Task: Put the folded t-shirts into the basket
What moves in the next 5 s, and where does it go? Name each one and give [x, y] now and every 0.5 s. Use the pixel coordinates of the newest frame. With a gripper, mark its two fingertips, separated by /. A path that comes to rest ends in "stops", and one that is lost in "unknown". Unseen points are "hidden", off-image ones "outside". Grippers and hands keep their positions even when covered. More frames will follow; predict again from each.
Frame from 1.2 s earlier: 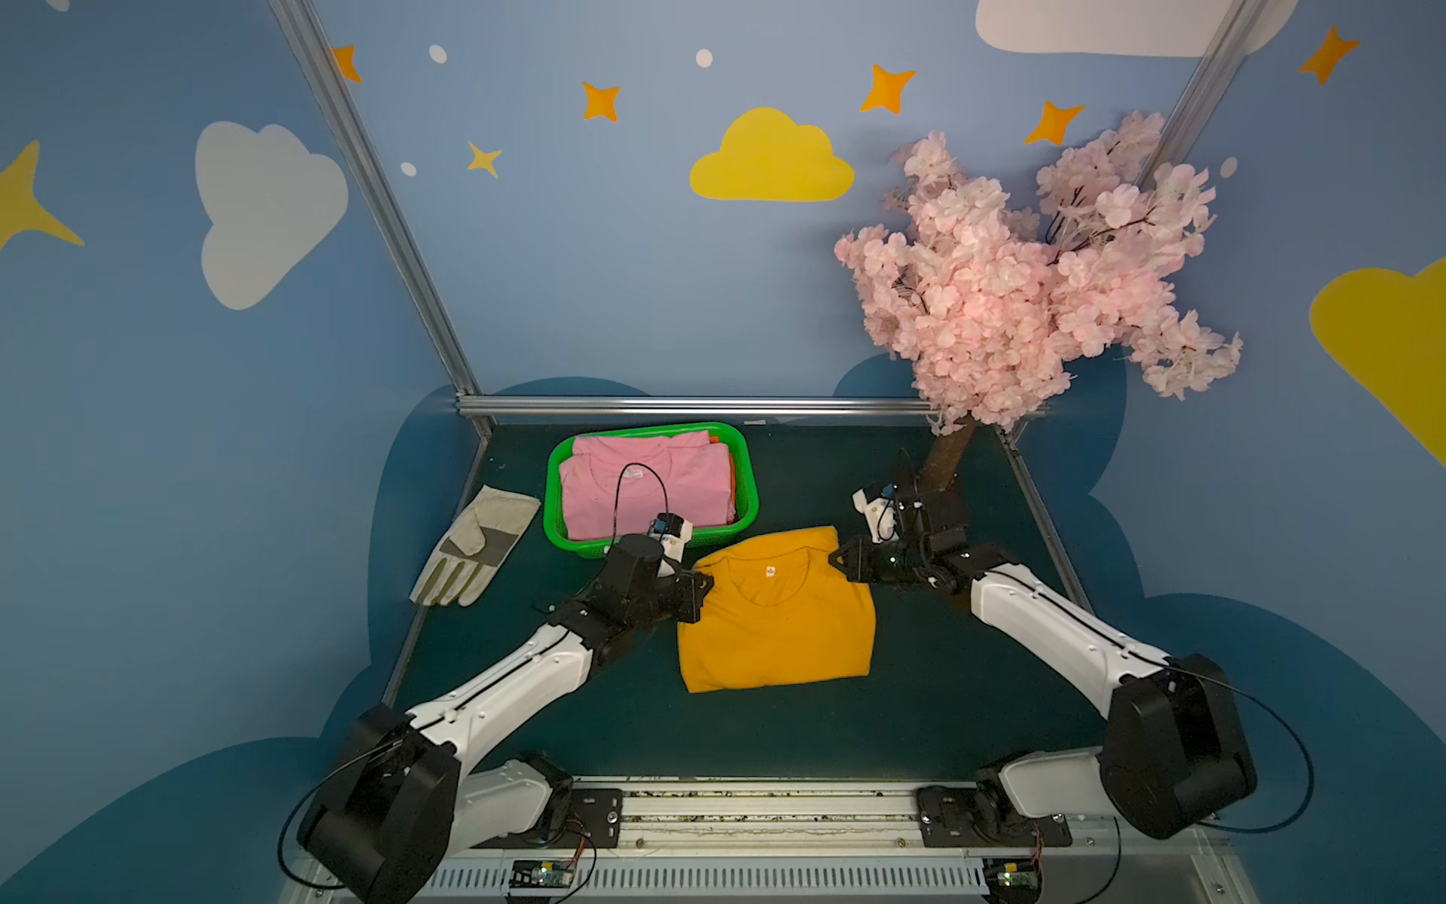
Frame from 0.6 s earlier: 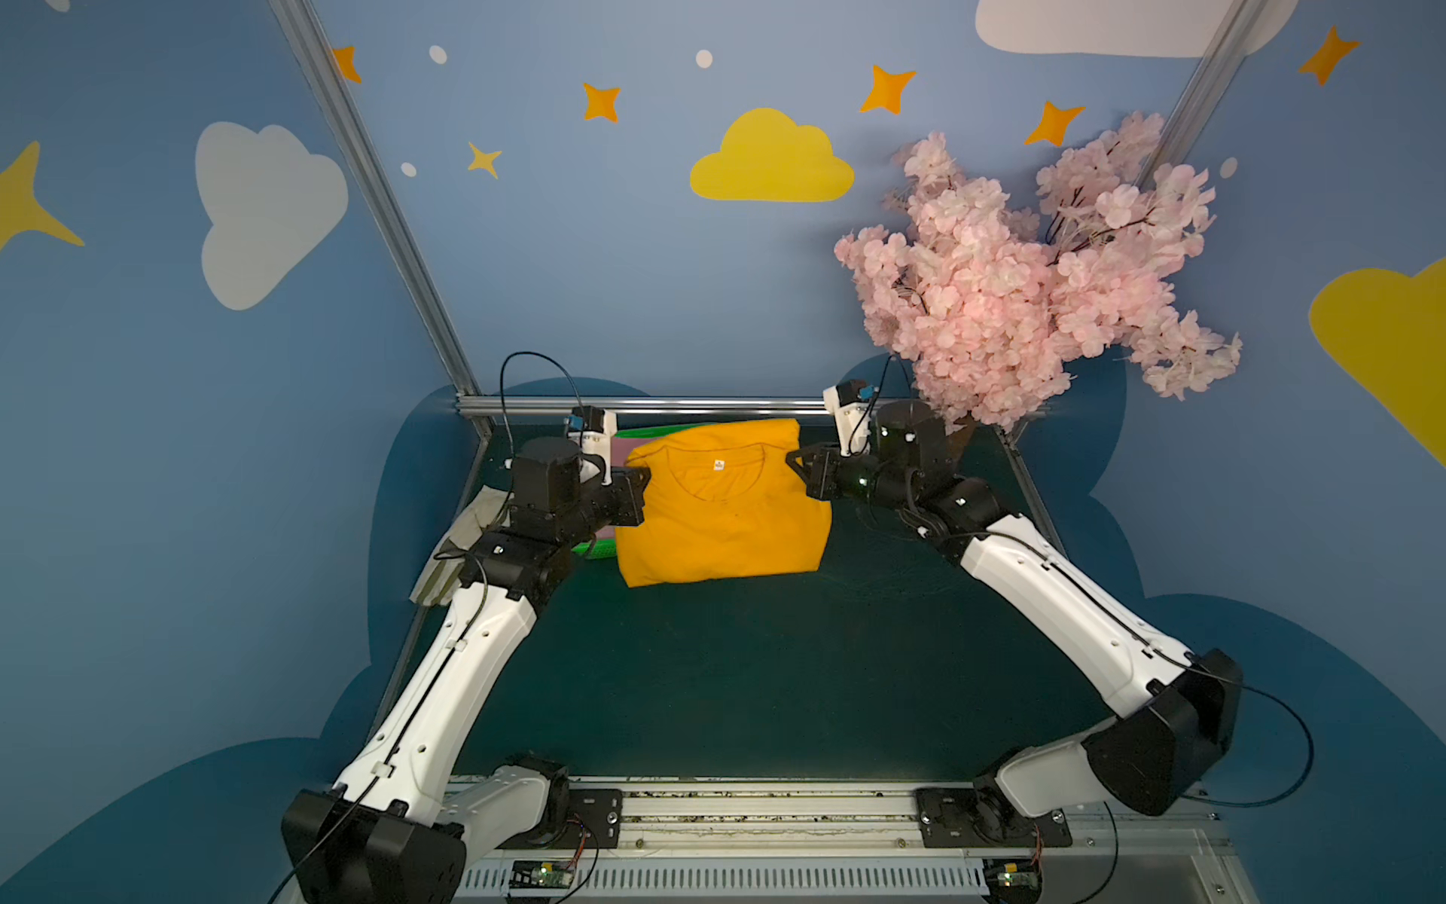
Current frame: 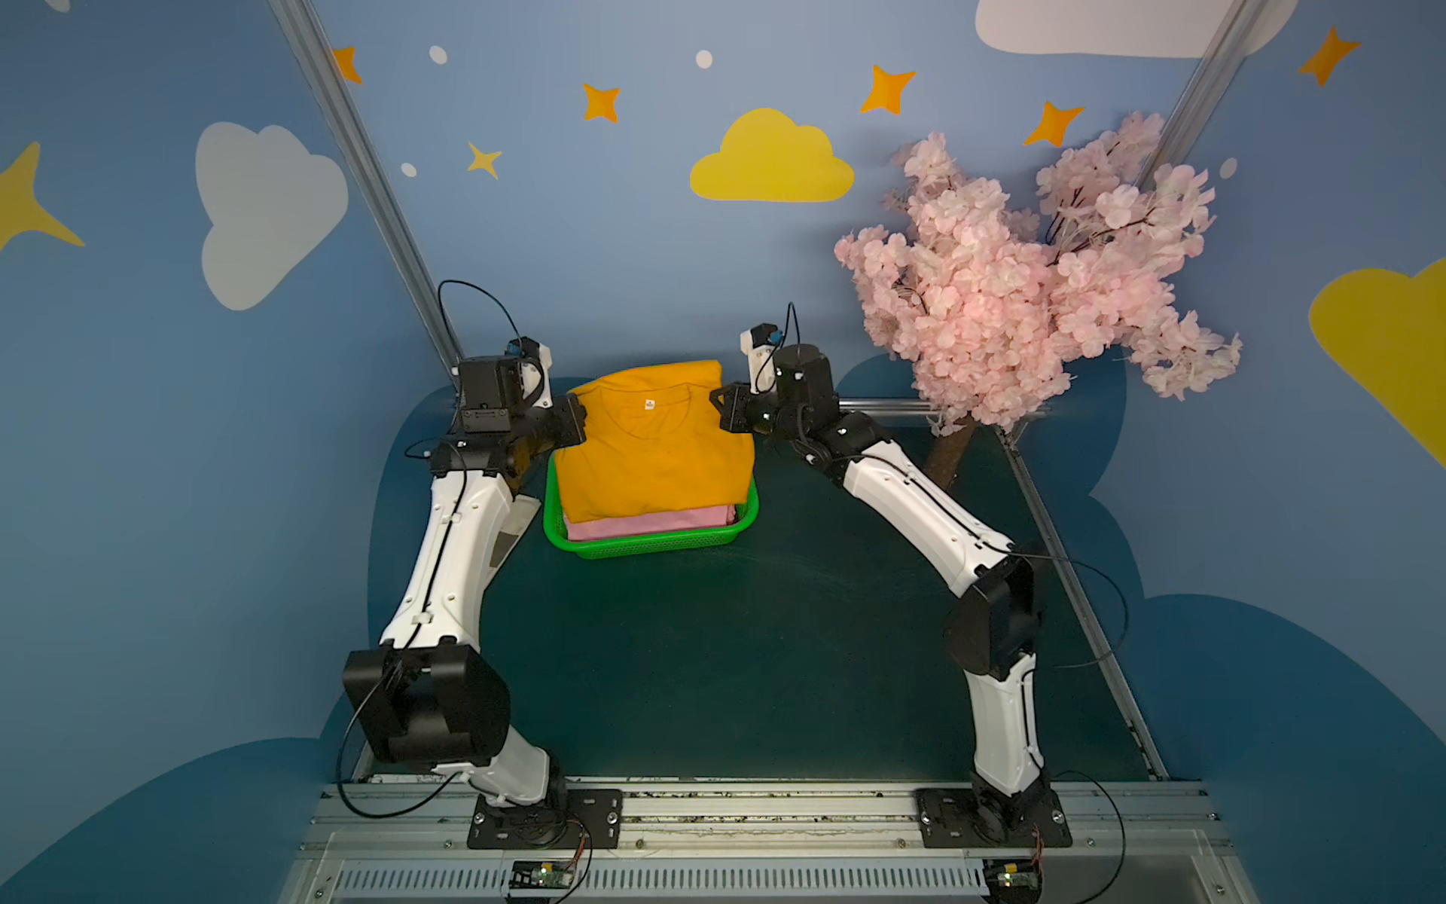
folded yellow t-shirt: [653, 445] [648, 461] [648, 475] stops
robot's left gripper: [578, 410]/[579, 409] [582, 429]/[583, 429] [582, 452]/[586, 450] [559, 461]/[592, 450] [597, 496]/[642, 491] [584, 564]/[639, 563] [529, 585]/[588, 573] [549, 577]/[605, 576] [570, 553]/[622, 557] [577, 549]/[628, 555] [583, 549]/[634, 558]
robot's right gripper: [714, 393]/[716, 393] [696, 411]/[698, 411] [701, 430]/[703, 430] [710, 437]/[735, 439] [745, 458]/[778, 451] [844, 527]/[893, 516] [938, 574]/[1000, 577] [948, 573]/[1007, 581] [941, 553]/[998, 559] stops

